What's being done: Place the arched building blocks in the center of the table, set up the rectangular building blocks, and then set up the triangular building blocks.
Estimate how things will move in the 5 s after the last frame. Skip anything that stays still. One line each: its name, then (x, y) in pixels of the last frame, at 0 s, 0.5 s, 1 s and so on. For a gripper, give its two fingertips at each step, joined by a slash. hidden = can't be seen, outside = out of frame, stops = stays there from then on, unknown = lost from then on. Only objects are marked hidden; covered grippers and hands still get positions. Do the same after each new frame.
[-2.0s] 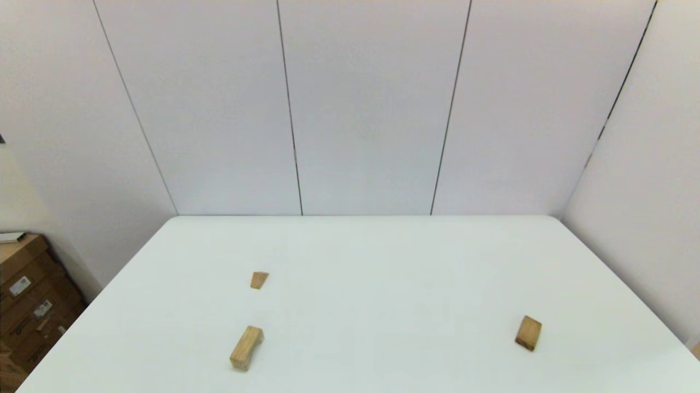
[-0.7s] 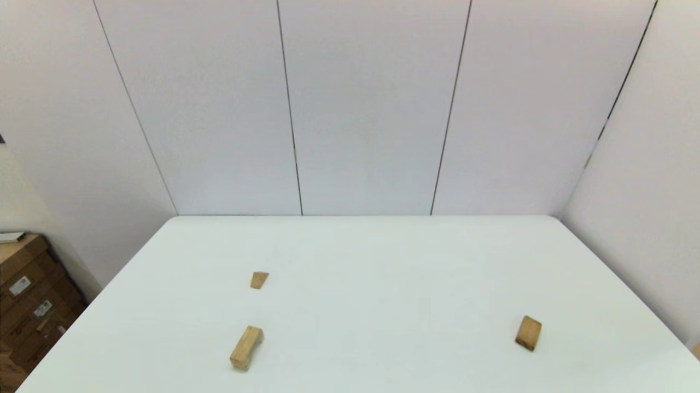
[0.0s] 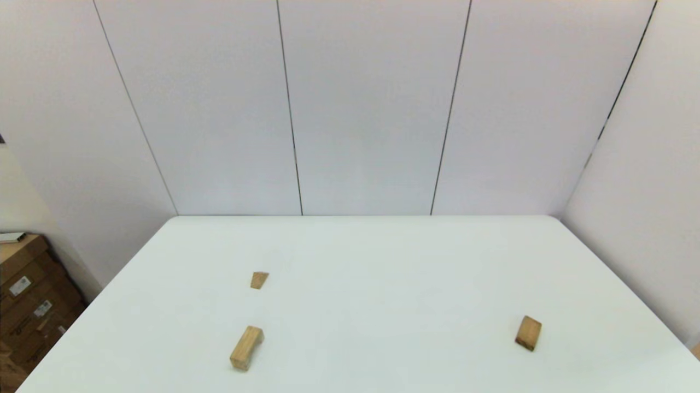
arched wooden block: (247, 347) (247, 347) (247, 347) (247, 347) (247, 347) (247, 347) (246, 347) (248, 341) (258, 330) (298, 307) (333, 300)
robot's left gripper: outside (71, 310)/(137, 314) (177, 292)/(225, 297) (218, 316)/(262, 326) (220, 331)/(264, 342) (218, 340)/(262, 353) (220, 343)/(258, 354) (233, 345)/(244, 348) (249, 336)/(260, 340) (290, 305)/(300, 311) (324, 295)/(333, 304)

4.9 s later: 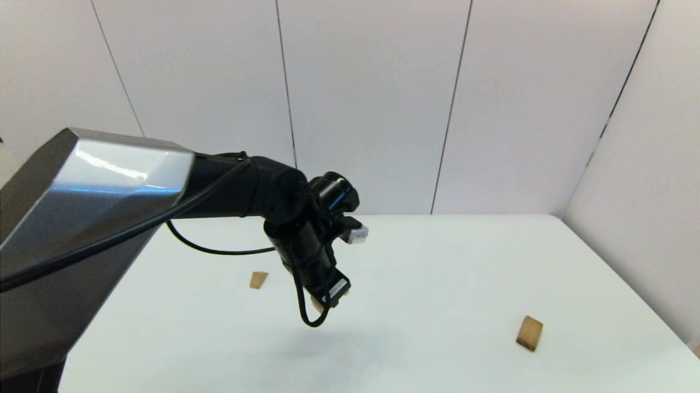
arched wooden block: (329, 297) (358, 319) (372, 333) (377, 339) stops
robot's left gripper: (319, 294)/(329, 302) (354, 314)/(360, 326) (367, 329)/(370, 342) (369, 334)/(371, 347) stops

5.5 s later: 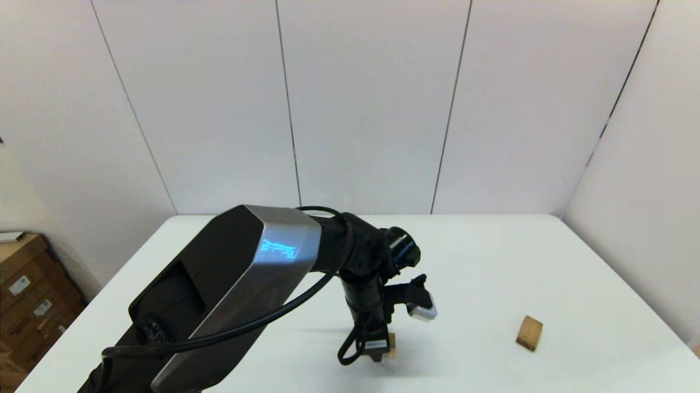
robot's left gripper: (372, 327)/(375, 355) (367, 306)/(374, 348) (333, 253)/(355, 295) (241, 209)/(289, 246) (45, 244)/(115, 288) outside outside outside outside outside outside

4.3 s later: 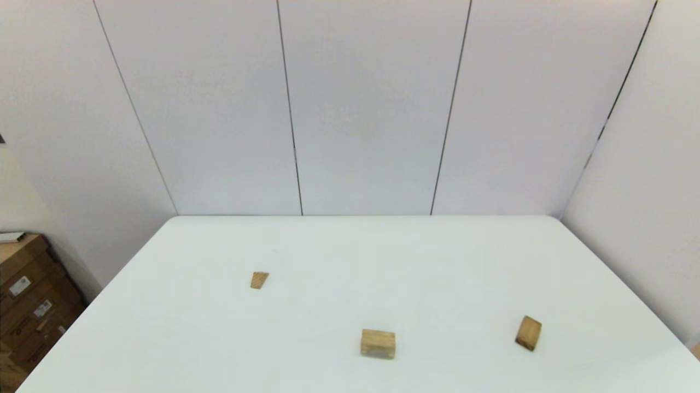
robot's right gripper: outside outside outside outside outside outside outside outside outside (631, 363)/(696, 351) (566, 345)/(616, 337)

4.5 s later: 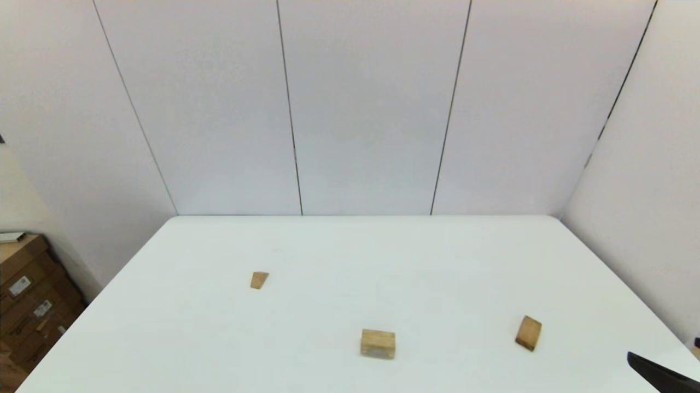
robot's right gripper: (626, 361)/(689, 349) (563, 344)/(612, 337) (527, 336)/(577, 346) (501, 329)/(554, 351) (503, 329)/(559, 348) (496, 325)/(550, 343) (500, 330)/(556, 350) (496, 326)/(551, 348) (496, 322)/(550, 344) (506, 327)/(541, 341) (517, 331)/(529, 336)

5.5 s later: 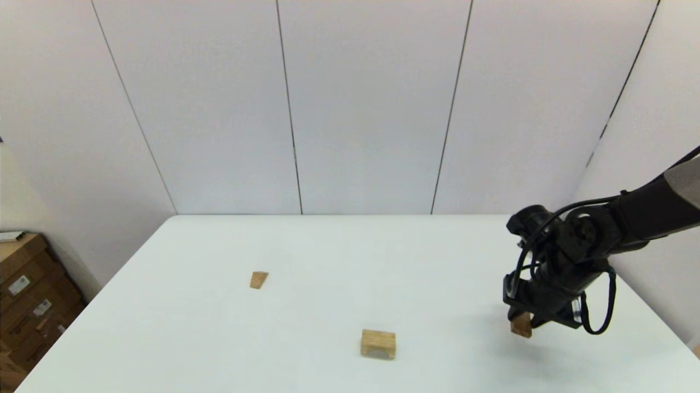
rectangular wooden block: (524, 320) (496, 307) (447, 309) (403, 321) (379, 335) (371, 342) (376, 335) stops
robot's right gripper: (513, 321)/(526, 325) (494, 313)/(504, 311) (456, 314)/(462, 306) (408, 331)/(410, 318) (386, 345)/(385, 331) (373, 349)/(373, 336) (386, 342)/(385, 329) stops

